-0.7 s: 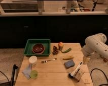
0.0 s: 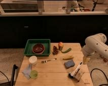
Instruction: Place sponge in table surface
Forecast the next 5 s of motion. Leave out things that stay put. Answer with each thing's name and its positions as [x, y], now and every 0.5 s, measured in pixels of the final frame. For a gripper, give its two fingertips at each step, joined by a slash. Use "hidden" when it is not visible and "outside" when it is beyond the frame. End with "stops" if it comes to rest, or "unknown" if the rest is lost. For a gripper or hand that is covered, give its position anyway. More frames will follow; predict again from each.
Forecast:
robot's right gripper: [85, 63]/[81, 50] [85, 63]/[81, 50] [84, 64]/[80, 51] [82, 65]/[77, 53] [79, 67]/[73, 55] [77, 67]/[71, 56] [77, 66]/[69, 56] [76, 66]/[68, 57] [75, 66]/[67, 57] [75, 65]/[66, 57] [75, 66]/[66, 58]

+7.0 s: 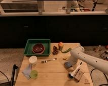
blue sponge: [70, 64] [70, 64] [70, 64] [70, 64] [70, 64] [69, 64] [69, 64] [69, 64] [69, 64] [66, 64] [62, 65]
robot's right gripper: [74, 68]/[65, 61] [74, 68]/[65, 60] [73, 67]/[65, 60] [74, 67]/[65, 59] [74, 68]/[66, 60] [73, 68]/[66, 60] [71, 65]/[68, 62] [70, 64]/[69, 63] [69, 63]/[69, 62] [68, 61]/[68, 61] [65, 62]/[65, 61]

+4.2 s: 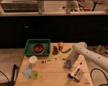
blue sponge: [69, 63] [65, 65] [61, 66] [57, 68] [56, 69] [55, 70] [55, 71] stops
robot's right gripper: [69, 62]/[69, 62] [68, 61]/[67, 60] [63, 63]/[62, 62] [58, 66]/[57, 65] [56, 68]/[56, 68] [55, 69]/[54, 69] [57, 71]/[52, 69] [60, 71]/[49, 68] [59, 71]/[48, 67] [60, 69]/[49, 66] [60, 67]/[49, 64]

